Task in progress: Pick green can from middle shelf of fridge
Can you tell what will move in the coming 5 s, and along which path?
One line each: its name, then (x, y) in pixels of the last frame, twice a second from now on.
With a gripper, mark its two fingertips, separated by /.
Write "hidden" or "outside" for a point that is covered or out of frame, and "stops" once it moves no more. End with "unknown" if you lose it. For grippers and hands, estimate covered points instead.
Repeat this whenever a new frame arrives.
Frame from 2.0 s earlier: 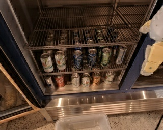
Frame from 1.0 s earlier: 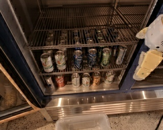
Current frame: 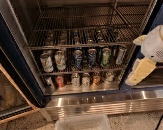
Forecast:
robot gripper: (127, 83)/(133, 42) (122, 83)/(130, 43) (117, 82)/(127, 44) (111, 84)/(124, 49) (104, 86)/(122, 55) (101, 87)/(122, 58) (100, 86)/(123, 58) (98, 86)/(123, 62) (99, 84)/(127, 65) (101, 83)/(130, 67) (100, 82)/(129, 67)

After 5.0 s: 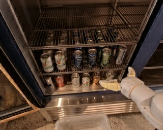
robot gripper: (100, 82)/(129, 67) (98, 78)/(129, 66) (97, 76)/(127, 67) (97, 72)/(121, 64) (96, 68)/(115, 61) (96, 67)/(116, 61) (97, 66)/(116, 61) (98, 67)/(118, 62) (97, 68)/(119, 62) (99, 65)/(115, 61) (99, 64)/(114, 61)

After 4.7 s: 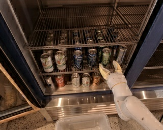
robot gripper: (100, 64)/(114, 61) (99, 64)/(113, 61) (98, 64)/(113, 61) (98, 64)/(113, 61) (97, 64)/(114, 61) (98, 63)/(113, 60) (101, 61)/(110, 59) (99, 60)/(111, 58) (98, 60)/(112, 57) (98, 58)/(112, 55) (98, 56)/(113, 54)

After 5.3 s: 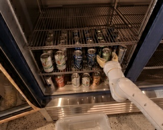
green can: (106, 57) (106, 57) (106, 57) (106, 57) (106, 57) (107, 56) (108, 56) (108, 57) (109, 60) (110, 63) (111, 64)
robot gripper: (97, 55)/(113, 52) (98, 55)/(113, 52) (99, 54)/(113, 52) (99, 53)/(113, 52) (100, 53)/(114, 52) (100, 53)/(114, 52) (101, 53)/(115, 53) (101, 54)/(114, 54) (102, 57)/(115, 56) (103, 60)/(116, 58) (103, 61)/(117, 59)

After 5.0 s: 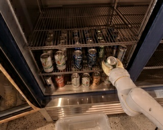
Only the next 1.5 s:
green can: (111, 64) (111, 65) (112, 67) (112, 68)
robot gripper: (103, 61)/(117, 59) (103, 62)/(117, 59) (103, 64)/(118, 60) (103, 64)/(118, 60)

